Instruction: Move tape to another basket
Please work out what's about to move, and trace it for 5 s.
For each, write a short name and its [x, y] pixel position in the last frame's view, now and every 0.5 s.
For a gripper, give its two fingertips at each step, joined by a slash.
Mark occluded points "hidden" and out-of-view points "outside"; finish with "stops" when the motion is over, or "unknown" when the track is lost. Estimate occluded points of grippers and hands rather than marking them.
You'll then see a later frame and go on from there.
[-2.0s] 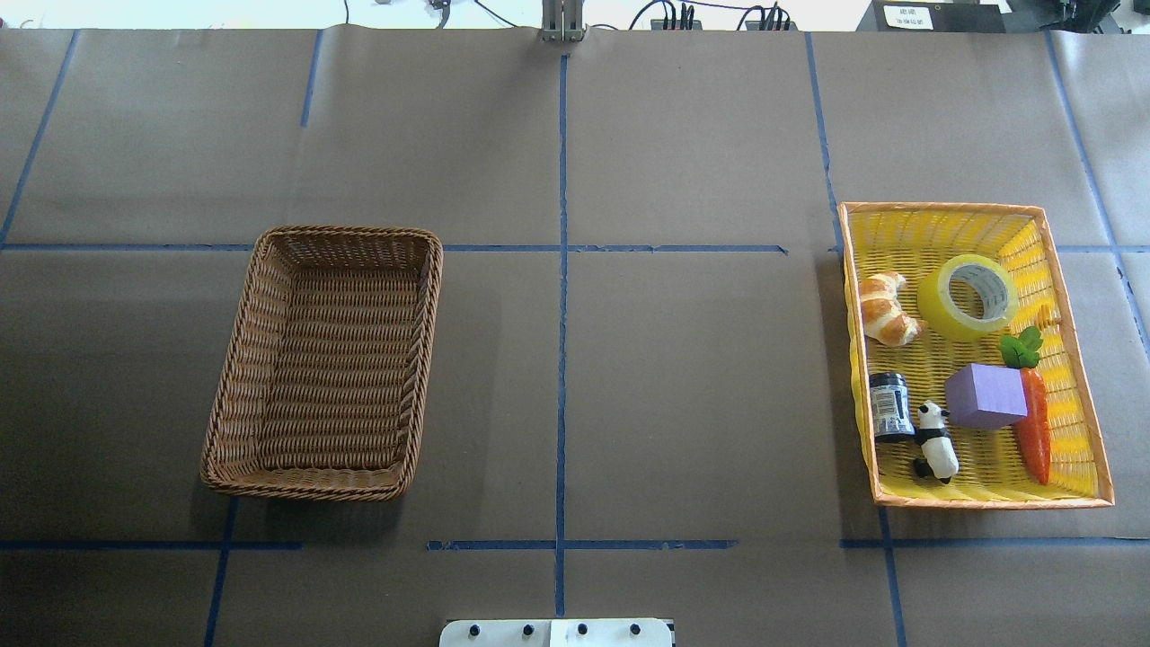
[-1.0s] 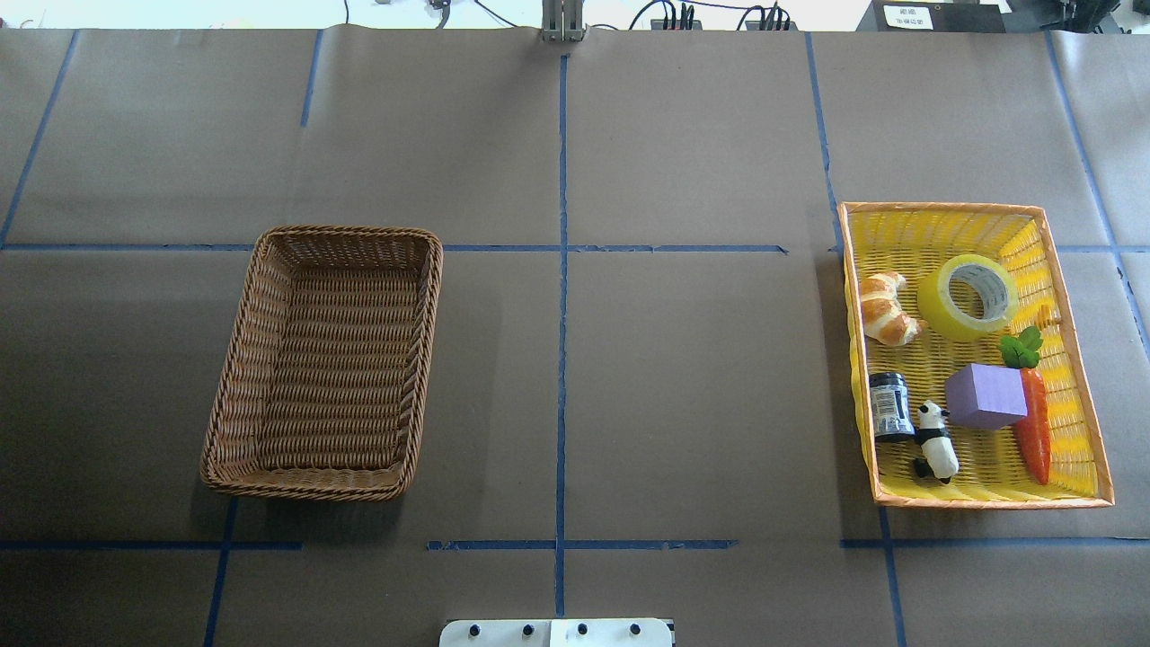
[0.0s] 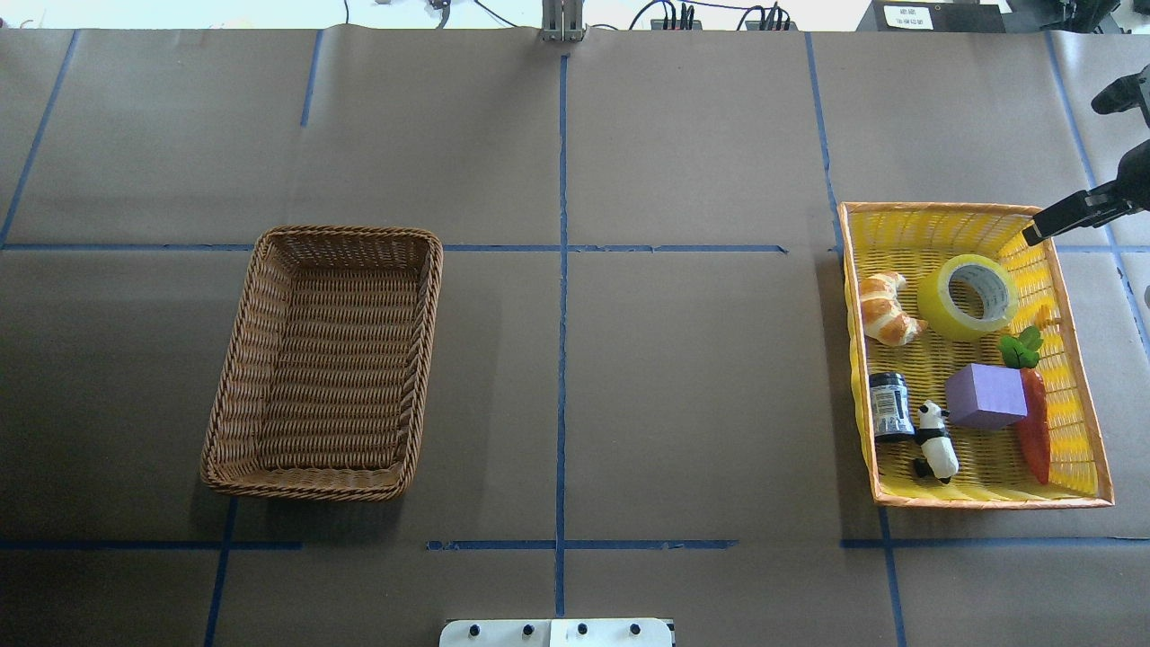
yellow tape roll: [967, 297] [967, 297] [967, 297] [967, 297] [967, 297] [967, 297] [955, 290] [968, 250] [943, 211] [883, 197] [845, 205]
robot's left gripper: outside outside outside outside outside outside outside outside outside outside [11, 210]/[51, 189]
robot's right gripper: [1036, 241]/[1095, 225] [997, 257]/[1055, 237] [983, 279]/[1039, 260] [968, 291]/[1022, 271] [971, 296]/[1022, 277] [973, 298]/[1005, 286] [972, 283]/[983, 279] [988, 246]/[1000, 243] [967, 216]/[980, 213] [906, 203]/[917, 205] [854, 216]/[863, 219]

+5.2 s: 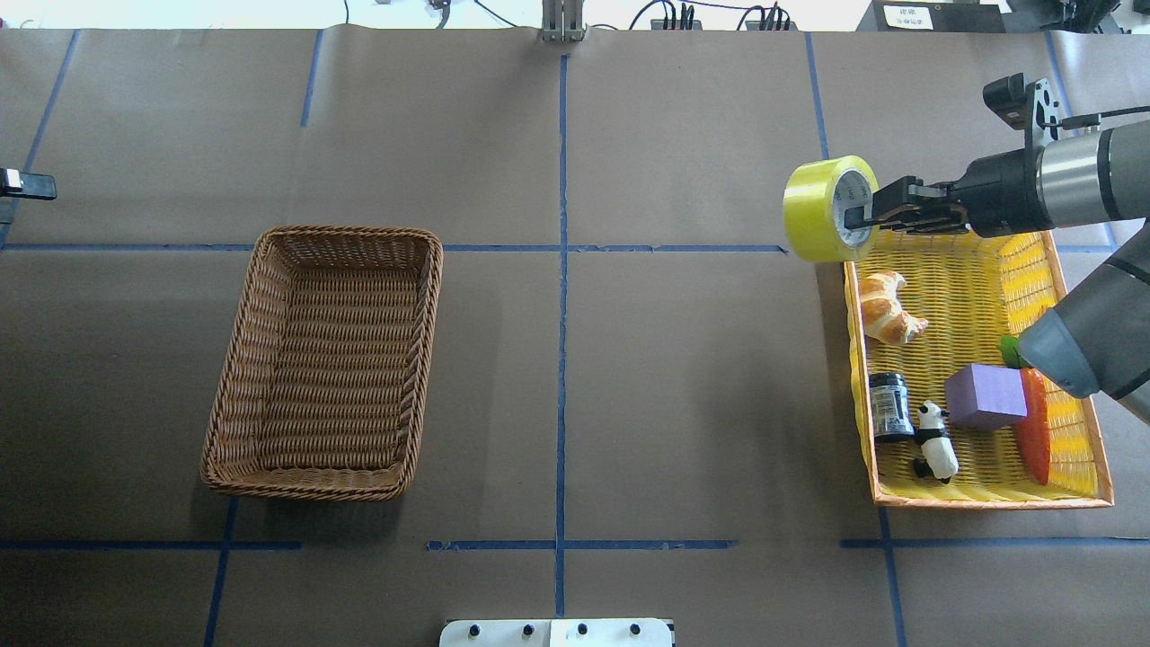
yellow tape roll: [832, 208] [801, 232] [785, 263] [754, 298] [719, 334] [684, 369] [659, 390] [628, 421] [613, 433] stops
robot's left gripper: [38, 212]/[72, 182] [170, 258]/[194, 217] [402, 323]/[427, 275] [502, 384]/[521, 338] [529, 388]/[544, 339] [555, 416]/[563, 367] [572, 412]/[582, 361] [586, 412]/[597, 359] [602, 428]/[616, 376] [620, 433]/[635, 382] [646, 422]/[655, 400]
robot's right gripper: [837, 223]/[845, 227] [806, 242]/[811, 248] [786, 274]/[788, 278] [728, 328]/[729, 332] [681, 373]/[680, 377] [661, 385]/[660, 389] [639, 406]/[638, 410] [613, 430]/[612, 433] [599, 442]/[599, 445] stops

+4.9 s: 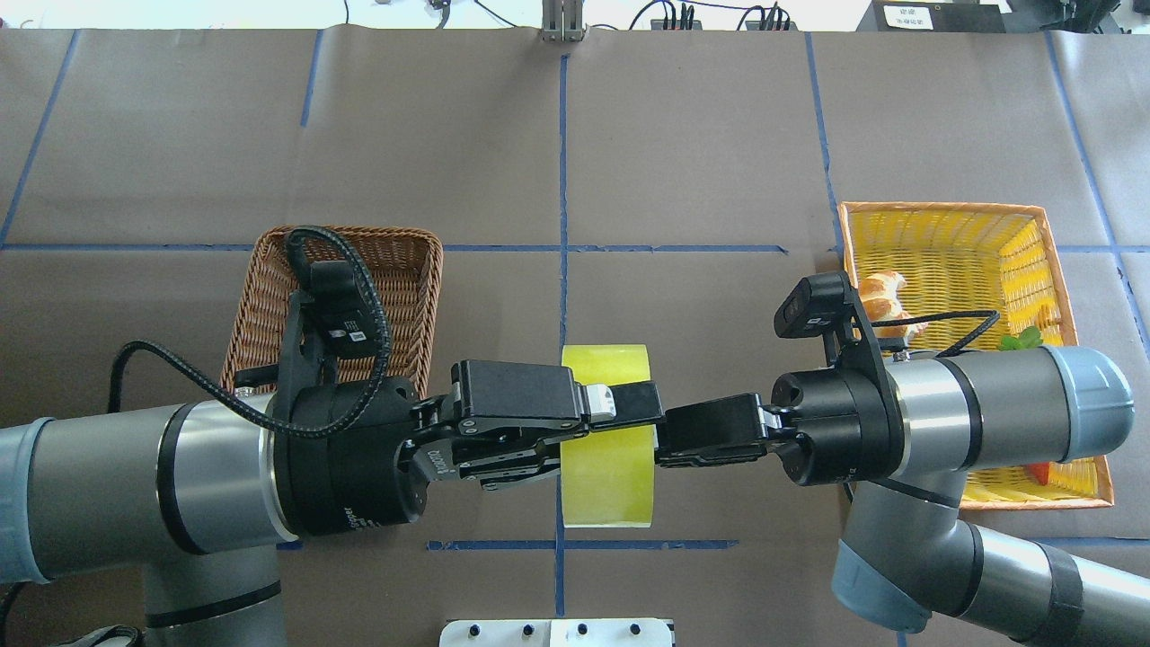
yellow tape roll: [607, 437] [612, 448] [613, 444] [604, 437] [592, 417] [566, 370] [518, 323] [415, 298] [357, 302] [339, 332] [327, 357]
robot's left gripper: [640, 427]/[652, 395] [652, 418]/[657, 406] [651, 408]/[654, 394] [642, 400]/[645, 385] [623, 370]/[625, 355] [589, 316]/[593, 302] [546, 281]/[557, 271] [464, 280]/[478, 275] [367, 290]/[382, 289] [348, 320]/[362, 319] [357, 354]/[375, 354]
robot's right gripper: [595, 444]/[595, 448] [589, 459]/[589, 463] [599, 459]/[598, 471] [622, 455]/[617, 467] [681, 463]/[668, 474] [704, 377]/[708, 401] [721, 274]/[758, 312] [765, 257]/[821, 282] [865, 251]/[934, 252] [992, 229]/[1065, 208] [1019, 229]/[1092, 206]

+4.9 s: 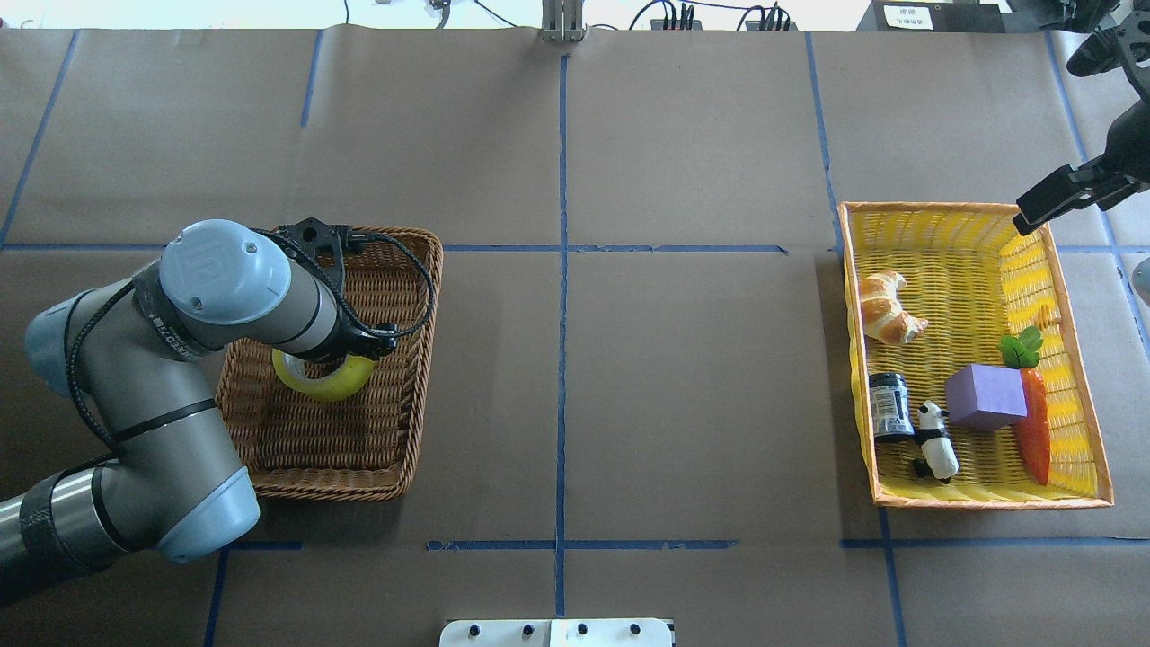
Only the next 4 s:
robot's left gripper: [357, 349]/[372, 349] [324, 331]/[378, 338] [140, 247]/[206, 274] outside outside outside stops
robot's right gripper: [1017, 229]/[1091, 205] [1025, 227]/[1098, 205] [1107, 229]/outside outside outside outside stops

